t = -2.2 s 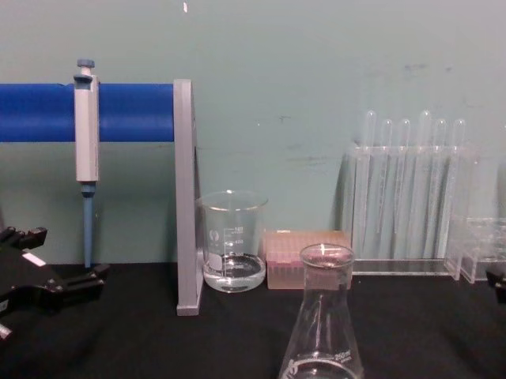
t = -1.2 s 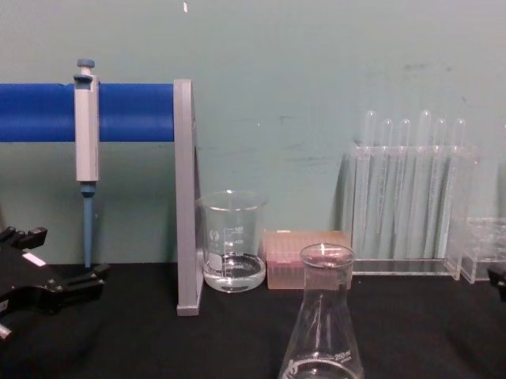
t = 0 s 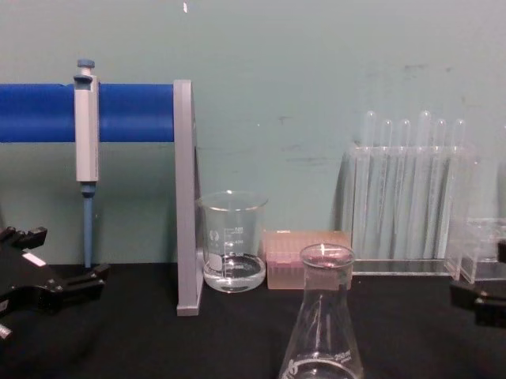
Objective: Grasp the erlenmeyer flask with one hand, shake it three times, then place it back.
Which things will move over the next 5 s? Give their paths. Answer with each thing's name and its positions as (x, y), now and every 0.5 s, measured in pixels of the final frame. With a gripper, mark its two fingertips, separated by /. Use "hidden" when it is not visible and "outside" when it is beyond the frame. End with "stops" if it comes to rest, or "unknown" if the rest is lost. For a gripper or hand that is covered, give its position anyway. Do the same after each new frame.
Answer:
robot's right gripper: (456, 289)/(502, 248) (402, 291)/(441, 247) (356, 296)/(392, 252) (326, 297)/(360, 255) (308, 298)/(342, 257) (297, 299)/(331, 259) (296, 298)/(330, 259) (297, 298)/(330, 259) (297, 297)/(330, 259) (302, 289)/(322, 266) (305, 286)/(321, 268)

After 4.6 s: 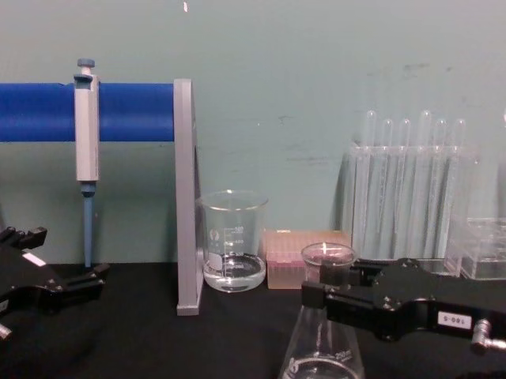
glass erlenmeyer flask: (324, 332) (324, 332) (329, 307) (351, 242) (372, 207) (388, 203) (374, 206) (298, 217) (266, 228) (307, 207) (412, 187)
robot's right gripper: (304, 287)/(321, 267) (305, 286)/(321, 268) (313, 263)/(329, 247) (342, 172)/(363, 163) (376, 123)/(402, 115) (388, 134)/(415, 127) (372, 142)/(399, 135) (287, 148)/(309, 135) (231, 167)/(250, 149) (290, 131)/(311, 119) (423, 122)/(448, 115)

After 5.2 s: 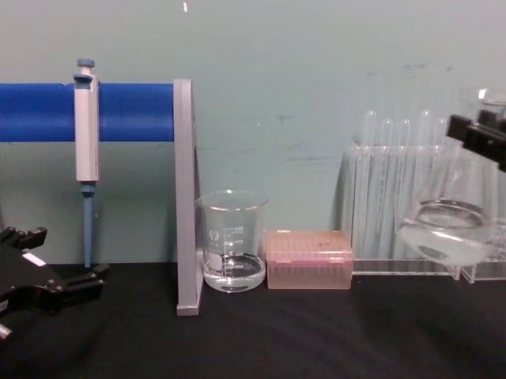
glass erlenmeyer flask: (458, 186) (399, 197) (340, 208) (281, 220) (344, 199) (453, 187) (486, 188) (444, 204) (390, 222) (335, 241) (326, 271)
robot's right gripper: (459, 122)/(485, 117) (448, 133)/(473, 127) (328, 144)/(349, 134) (270, 145)/(290, 133) (333, 130)/(356, 120) (459, 122)/(487, 114) (493, 126)/outside (397, 136)/(422, 127) (324, 150)/(346, 138) (312, 171)/(332, 158) (312, 205)/(330, 190)

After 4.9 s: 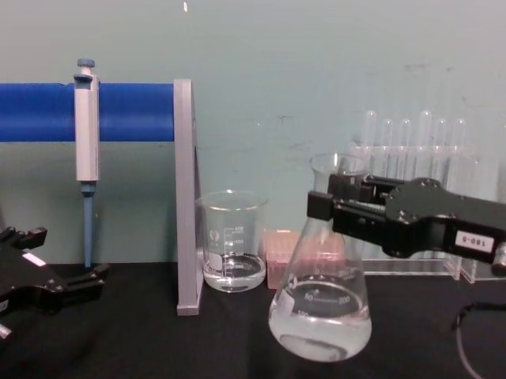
glass erlenmeyer flask: (325, 265) (331, 296) (330, 313) (328, 323) (330, 330) (331, 335) stops
robot's right gripper: (312, 199)/(330, 184) (318, 233)/(334, 218) (316, 254)/(332, 238) (314, 270)/(330, 254) (313, 281)/(329, 265) (314, 287)/(329, 270) (312, 290)/(328, 274) (312, 291)/(327, 275) (312, 292)/(328, 275) (311, 297)/(329, 278) (304, 304)/(336, 269)

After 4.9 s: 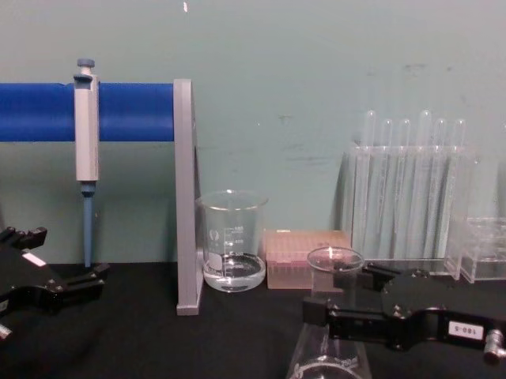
robot's right gripper: (305, 303)/(334, 271) (304, 304)/(337, 268) (304, 307)/(337, 270) (317, 314)/(349, 277) (370, 334)/(396, 298) (396, 279)/(431, 252) (412, 224)/(466, 206) (425, 261)/(482, 249) (423, 266)/(479, 256) stops

